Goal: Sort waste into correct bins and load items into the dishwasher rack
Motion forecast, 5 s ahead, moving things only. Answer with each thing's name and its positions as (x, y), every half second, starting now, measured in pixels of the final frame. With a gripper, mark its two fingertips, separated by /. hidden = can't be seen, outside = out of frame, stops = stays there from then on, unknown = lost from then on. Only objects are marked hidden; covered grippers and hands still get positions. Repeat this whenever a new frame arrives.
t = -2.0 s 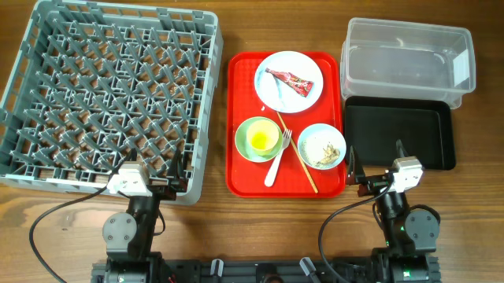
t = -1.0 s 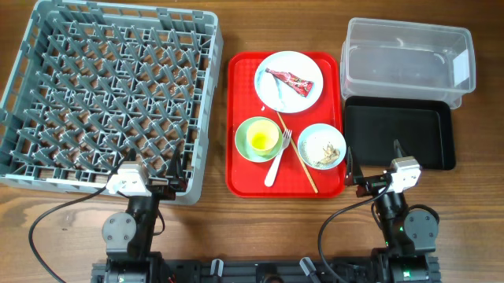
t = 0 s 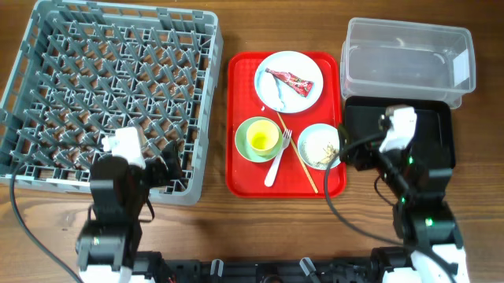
crumpled white napkin: (272, 90) (272, 90) (272, 90) (272, 90) hidden hidden hidden (354, 75) hidden (354, 75) (354, 75)
red wrapper: (292, 82) (292, 82) (292, 82) (292, 82) hidden hidden hidden (294, 81) (293, 79) (314, 33) (383, 70)
robot's left gripper: (133, 148)/(174, 143) (133, 139)/(174, 133) stops
robot's right gripper: (339, 124)/(378, 118) (329, 111)/(365, 109) (311, 95)/(350, 88) (268, 79)/(298, 76) (268, 98)/(281, 98) (304, 62)/(304, 62) (370, 33)/(394, 42) (284, 70)/(307, 56) (292, 87)/(301, 83) (322, 53)/(323, 53) (355, 43)/(391, 56)

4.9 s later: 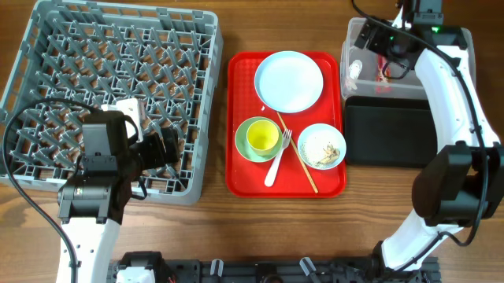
light blue bowl: (321, 146) (321, 146) (321, 146) (321, 146) (323, 149) (334, 129) (358, 126) (384, 115) (393, 107) (383, 108) (369, 103)
rice and food scraps: (324, 151) (324, 151) (324, 151) (324, 151) (324, 153) (336, 134) (366, 135) (384, 137) (392, 137) stops
robot's right gripper: (361, 37)/(395, 52) (346, 96)/(382, 106) (287, 149)/(313, 145) (294, 152)/(301, 152) (301, 150)/(301, 150) (307, 123)/(308, 123) (359, 115)/(359, 116) (387, 103)/(387, 103) (412, 93)/(412, 94) (392, 99)/(392, 100) (364, 97)/(364, 97)

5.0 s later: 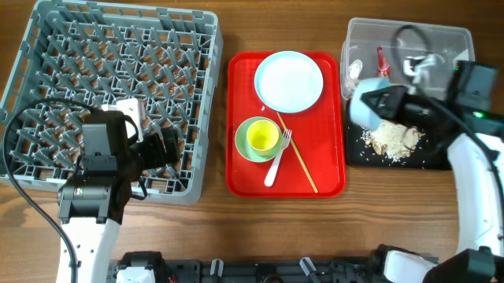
light blue bowl: (369, 103) (328, 64) (314, 71) (301, 78) (288, 84) stops
yellow cup: (262, 137) (262, 137) (261, 137) (260, 137) (259, 138) (257, 111) (248, 91) (239, 98) (237, 102) (234, 96) (203, 108)
robot's left gripper: (134, 140)/(175, 134) (134, 140)/(175, 134) (134, 140)/(175, 134) (134, 140)/(175, 134) (134, 140)/(175, 134) (138, 137)/(179, 132) (198, 84)/(222, 100) (225, 92)/(231, 129) (230, 96)/(234, 127) (229, 99)/(234, 118) (165, 101)/(180, 100)
robot's right gripper: (364, 97)/(364, 97) (312, 71)/(312, 71) (272, 96)/(275, 95) (272, 99)/(288, 94) (267, 138)/(273, 137) (270, 121)/(271, 121) (260, 90)/(260, 90) (252, 95)/(252, 95) (247, 101)/(247, 101) (246, 98)/(247, 101) (293, 96)/(307, 101)

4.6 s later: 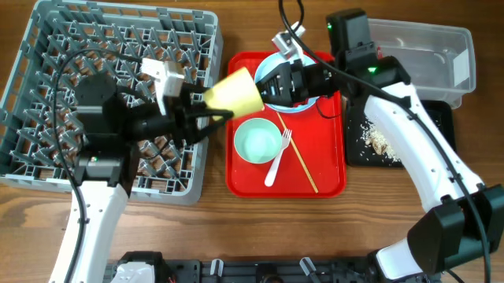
yellow cup: (233, 94) (196, 111) (159, 129) (130, 142) (135, 142) stops
green bowl: (258, 140) (258, 140) (258, 140) (258, 140) (258, 140) (258, 140) (258, 140) (254, 132) (175, 61) (153, 70) (136, 83)
robot's left gripper: (223, 95)/(229, 112) (150, 112)/(167, 107) (104, 143)/(124, 132) (113, 152)/(138, 139) (118, 90)/(157, 76) (259, 118)/(289, 128) (274, 144)/(281, 147) (282, 135)/(282, 135) (189, 58)/(189, 58) (155, 60)/(155, 60) (119, 81)/(117, 67)
robot's right gripper: (250, 93)/(253, 96) (305, 99)/(320, 103) (342, 99)/(360, 104) (342, 99)/(361, 104) (339, 104)/(377, 114) (398, 98)/(437, 121) (396, 102)/(435, 125) stops

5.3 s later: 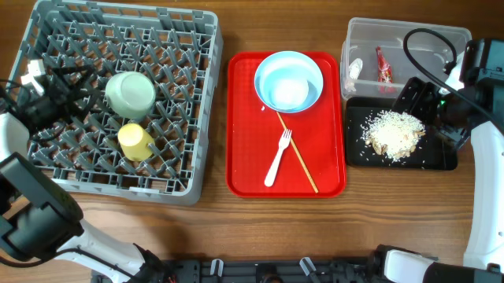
light blue bowl: (288, 84) (288, 84) (288, 84) (288, 84) (285, 83) (274, 63) (205, 32) (168, 35) (149, 39) (142, 41) (136, 44)
robot's left gripper: (100, 90)/(94, 69) (143, 46)/(161, 31) (225, 47)/(265, 46) (284, 79)/(317, 87) (295, 95)/(301, 96) (304, 78)/(304, 78) (213, 20)/(213, 20) (169, 25)/(169, 25) (150, 32)/(150, 32) (163, 26)/(163, 26) (130, 44)/(133, 31)

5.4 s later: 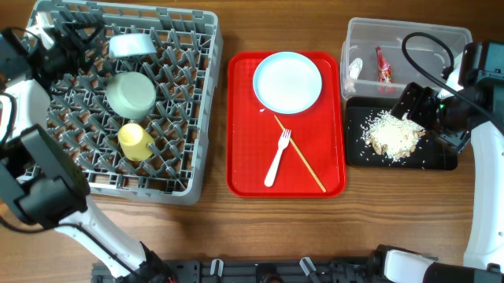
white plastic fork: (278, 158) (278, 158) (278, 158) (278, 158) (278, 158) (279, 159) (279, 159) (274, 154) (250, 136) (198, 102) (194, 102)
robot's left gripper: (102, 42)/(103, 25) (179, 50)/(207, 35) (250, 121)/(288, 127) (265, 153)/(299, 164) (270, 153)/(290, 161) (276, 155)/(286, 159) (280, 157)/(285, 159) (280, 157)/(281, 157) (253, 124)/(253, 124) (197, 93)/(198, 93) (197, 95)/(197, 95)
robot's right gripper: (394, 110)/(433, 132) (394, 110)/(433, 132) (394, 110)/(433, 132) (394, 110)/(433, 133) (394, 111)/(433, 133) (394, 111)/(433, 134) (394, 111)/(433, 134) (393, 115)/(433, 137) (401, 126)/(446, 145) (391, 121)/(435, 135) (388, 119)/(431, 134)

